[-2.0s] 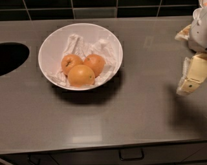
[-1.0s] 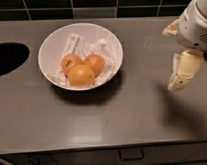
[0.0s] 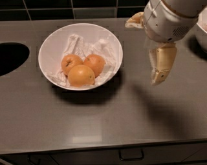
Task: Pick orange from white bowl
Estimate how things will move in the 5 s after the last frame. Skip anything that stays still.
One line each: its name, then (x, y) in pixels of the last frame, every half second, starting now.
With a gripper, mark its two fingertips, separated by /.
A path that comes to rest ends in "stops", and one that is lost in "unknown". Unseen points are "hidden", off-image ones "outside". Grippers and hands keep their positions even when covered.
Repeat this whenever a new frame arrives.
robot gripper: (125, 26)/(153, 84) (122, 23)/(151, 83) (112, 21)/(146, 80) (99, 19)/(140, 77) (85, 17)/(134, 74) (78, 20)/(129, 72) (70, 24)/(124, 70) (63, 28)/(119, 70) (59, 34)/(114, 71) (55, 37)/(110, 69) (42, 45)/(100, 64)

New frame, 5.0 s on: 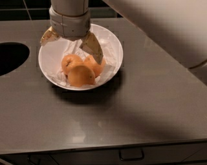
robot gripper: (42, 45)/(100, 64) (41, 45)/(99, 65) (41, 46)/(98, 67) (44, 49)/(100, 70) (46, 51)/(101, 72) (46, 53)/(100, 74) (46, 55)/(98, 75) (46, 57)/(98, 77) (48, 59)/(98, 78) (51, 62)/(97, 80) (52, 63)/(97, 80)

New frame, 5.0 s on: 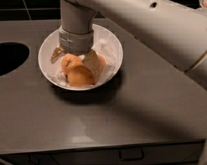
robot gripper: (52, 63)/(97, 80) (53, 64)/(97, 81) (54, 65)/(97, 81) (56, 67)/(98, 81) (57, 68)/(98, 82) (57, 69)/(97, 82) (58, 69)/(97, 82) (58, 70)/(96, 83) (58, 70)/(96, 83) (57, 70)/(96, 83) (55, 69)/(95, 82)

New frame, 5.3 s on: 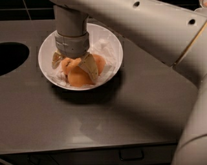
orange: (81, 76) (81, 76) (81, 76) (81, 76) (82, 78) (82, 78) (81, 77) (80, 77) (79, 75) (77, 74) (77, 72)
robot gripper: (54, 68)/(95, 82) (55, 70)/(95, 84) (57, 71)/(95, 85) (58, 73)/(96, 86) (60, 74)/(96, 86) (66, 78)/(95, 85) (67, 79)/(94, 85) (66, 77)/(93, 85) (63, 75)/(92, 83) (62, 74)/(91, 82) (61, 72)/(91, 82)

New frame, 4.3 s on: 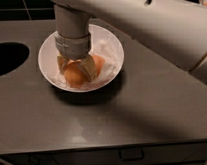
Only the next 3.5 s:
orange: (77, 74) (77, 73) (76, 70) (76, 68) (76, 66) (77, 63) (79, 60) (81, 59)
robot gripper: (62, 74)/(91, 82) (61, 72)/(91, 82) (60, 70)/(91, 81) (59, 68)/(91, 80) (59, 64)/(92, 77) (59, 61)/(94, 75) (60, 58)/(97, 74) (61, 56)/(98, 73)

